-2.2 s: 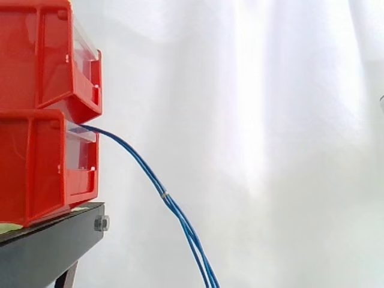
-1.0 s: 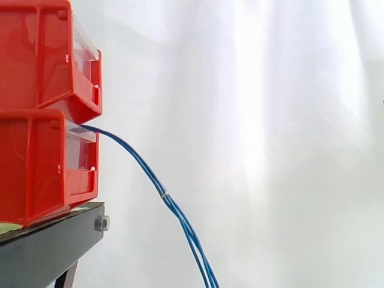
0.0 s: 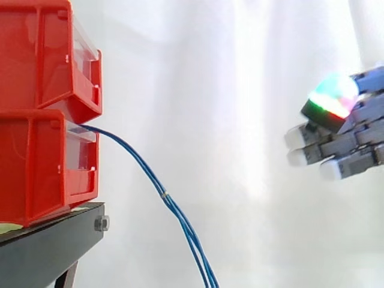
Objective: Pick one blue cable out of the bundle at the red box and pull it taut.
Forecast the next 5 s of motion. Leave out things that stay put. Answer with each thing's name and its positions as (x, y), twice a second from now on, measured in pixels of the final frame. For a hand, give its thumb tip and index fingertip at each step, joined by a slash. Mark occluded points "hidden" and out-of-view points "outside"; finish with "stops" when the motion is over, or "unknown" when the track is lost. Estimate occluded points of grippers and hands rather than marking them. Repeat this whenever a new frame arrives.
blue cable: (163, 189) (163, 189) (163, 189) (163, 189) (163, 189) (163, 189) (165, 189) (168, 190) (176, 190) (189, 189) (200, 188)
blue cable with beige tie: (161, 192) (161, 192) (161, 192) (161, 192) (161, 192) (161, 192) (163, 191) (164, 190) (169, 187) (175, 182) (181, 178)
blue cable: (161, 191) (161, 191) (161, 191) (161, 191) (161, 191) (161, 191) (163, 191) (165, 191) (172, 189) (183, 185) (191, 182)
five-fingered robot hand: (383, 51)/(332, 98) (333, 90)/(270, 134) (282, 120)/(218, 159) (271, 145)/(201, 186) (243, 165)/(175, 210) (204, 181)/(142, 234) (194, 182)/(143, 221) (184, 183)/(145, 209) (189, 186)/(153, 203) (203, 192)/(166, 201) (215, 196)/(177, 199)

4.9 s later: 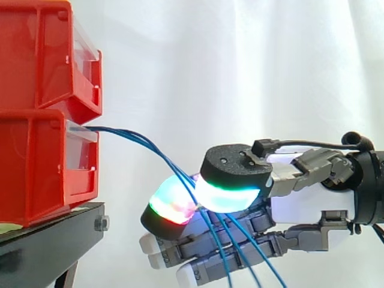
blue cable: (200, 188) (202, 186) (205, 185) (205, 186) (205, 186) (206, 185) (204, 188) (207, 189) (213, 186) (219, 183) (226, 179)
blue cable with beige tie: (181, 178) (182, 178) (183, 178) (183, 178) (184, 177) (184, 177) (184, 179) (185, 179) (187, 177) (189, 176) (190, 174)
blue cable: (191, 182) (194, 180) (196, 179) (197, 180) (198, 180) (198, 179) (198, 182) (202, 187) (190, 186) (179, 185) (167, 185)
five-fingered robot hand: (215, 197)/(176, 199) (215, 195)/(181, 200) (215, 194)/(186, 201) (221, 190)/(185, 199) (210, 174)/(184, 196) (216, 188)/(186, 197) (218, 172)/(192, 206) (212, 176)/(195, 207) (221, 173)/(198, 202) (230, 169)/(200, 196) (239, 166)/(203, 191)

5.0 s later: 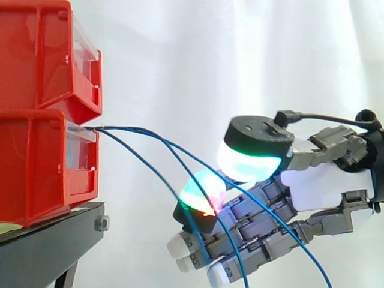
blue cable: (226, 179) (233, 179) (232, 180) (233, 180) (249, 173) (244, 159) (241, 154) (240, 152) stops
blue cable with beige tie: (190, 174) (190, 174) (189, 175) (190, 175) (192, 175) (198, 171) (197, 171) (193, 173) (190, 174) stops
blue cable: (167, 185) (155, 192) (147, 194) (147, 194) (148, 194) (150, 194) (149, 194) (146, 195) (143, 195) stops
five-fingered robot hand: (239, 166)/(203, 191) (227, 164)/(206, 189) (222, 153)/(206, 190) (220, 155)/(206, 188) (224, 151)/(211, 180) (241, 145)/(230, 174) (249, 144)/(239, 172) (254, 143)/(244, 171) (258, 143)/(249, 171) stops

